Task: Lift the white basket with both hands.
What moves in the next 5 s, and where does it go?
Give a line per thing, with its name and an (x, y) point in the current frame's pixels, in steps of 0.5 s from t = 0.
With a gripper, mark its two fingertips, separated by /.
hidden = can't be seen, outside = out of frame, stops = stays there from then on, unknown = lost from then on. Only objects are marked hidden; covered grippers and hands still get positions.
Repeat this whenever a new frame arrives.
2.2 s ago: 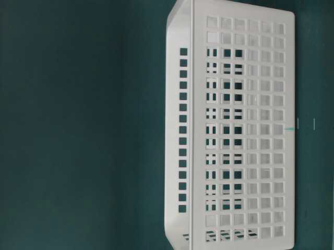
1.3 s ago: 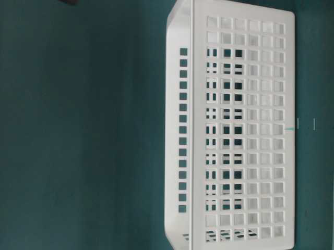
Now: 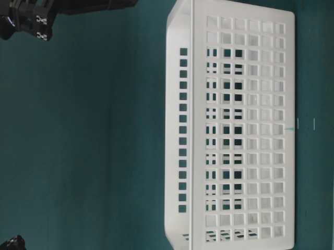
white plastic basket: (229, 127) (229, 127) (229, 127) (229, 128) (229, 129) (221, 129) (214, 130) (223, 129) (240, 128) (256, 128) (266, 129)
right gripper: (137, 2)/(136, 0) (153, 28)/(152, 27) (187, 38)/(186, 37) (206, 30)/(201, 19) (224, 22)/(217, 0) (214, 17)/(209, 4) (203, 13)/(201, 8) (210, 1)/(209, 0) (228, 0)/(227, 0) (248, 0)/(247, 0) (264, 0)/(263, 0)
left gripper: (107, 249)/(106, 249) (124, 230)/(123, 232) (181, 225)/(180, 226) (198, 230)/(194, 238) (215, 236)/(209, 249) (210, 243)/(206, 249) (205, 249)/(203, 249) (204, 249)/(203, 249) (218, 249)/(217, 249) (238, 249)/(237, 249) (253, 249)/(252, 249)

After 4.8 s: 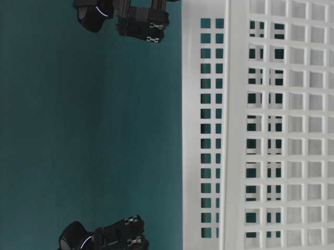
white plastic basket: (264, 128) (269, 130) stops
right gripper: (261, 0)/(260, 0) (269, 0)/(268, 0) (269, 0)/(267, 0) (269, 5)/(261, 0) (251, 13)/(239, 0) (173, 11)/(159, 0) (88, 28)/(63, 13) (65, 45)/(24, 47) (45, 49)/(0, 51) outside outside
left gripper: (250, 249)/(249, 249) (257, 249)/(256, 249) (258, 249)/(256, 249) (258, 249)/(252, 249) (244, 249)/(235, 249) (219, 249)/(209, 249) outside outside outside outside outside

